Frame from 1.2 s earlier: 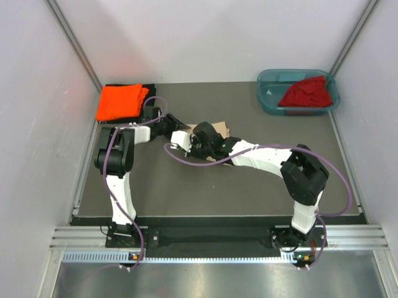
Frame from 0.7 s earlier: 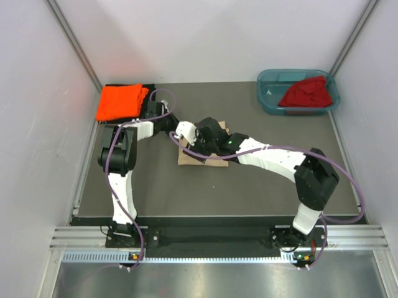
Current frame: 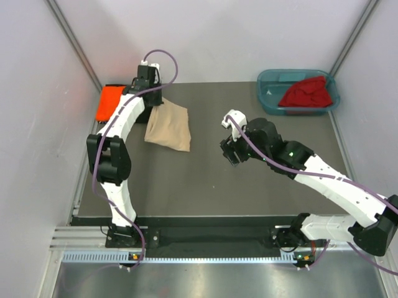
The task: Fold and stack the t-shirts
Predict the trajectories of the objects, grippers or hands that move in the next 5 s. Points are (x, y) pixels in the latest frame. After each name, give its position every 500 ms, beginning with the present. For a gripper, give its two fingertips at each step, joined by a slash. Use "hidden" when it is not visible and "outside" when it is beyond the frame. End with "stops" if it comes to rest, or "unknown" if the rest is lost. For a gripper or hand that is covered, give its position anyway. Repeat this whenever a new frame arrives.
folded tan t-shirt: (168, 125) (146, 114) (134, 95) (140, 93) (140, 92) (137, 92) (132, 96) (129, 99) (126, 100) (123, 101) (120, 102)
robot's left gripper: (158, 103)/(158, 103) (142, 86)/(142, 87) (128, 68)/(128, 68) (134, 67)/(134, 68) (134, 66)/(134, 66) (129, 67)/(129, 67) (120, 72)/(121, 72) (118, 81)/(118, 81) (109, 83)/(110, 83) (98, 84)/(112, 84) (105, 72)/(121, 72)
robot's right gripper: (225, 152)/(237, 140) (226, 156)/(237, 144) (226, 153)/(238, 142) (225, 148)/(237, 138) (225, 147)/(236, 138) (223, 143)/(234, 134) (220, 140)/(231, 131) (217, 133)/(228, 125) (212, 131)/(223, 123) (211, 131)/(221, 124) (218, 140)/(229, 133)

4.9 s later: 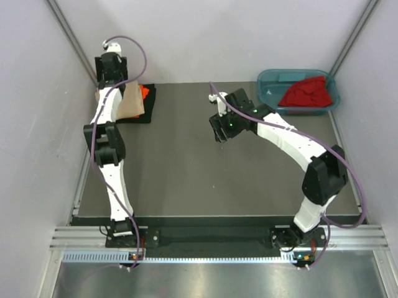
robot's left gripper: (102, 74)/(119, 74) (127, 81)/(143, 82) (133, 98)/(145, 100) (136, 99)/(138, 99) (139, 105)/(139, 105) (134, 105)/(144, 108) (124, 90)/(124, 90) (139, 97)/(139, 97) (141, 104)/(141, 104) (157, 87)/(157, 87) (201, 126)/(202, 126)
robot's right gripper: (217, 139)/(228, 132) (225, 151)/(236, 144) (229, 150)/(240, 144) (229, 150)/(240, 144) (229, 150)/(240, 143) (228, 150)/(239, 143) (228, 150)/(238, 143) (226, 150)/(237, 143) (226, 150)/(237, 143) (227, 148)/(239, 142) (242, 164)/(257, 163)

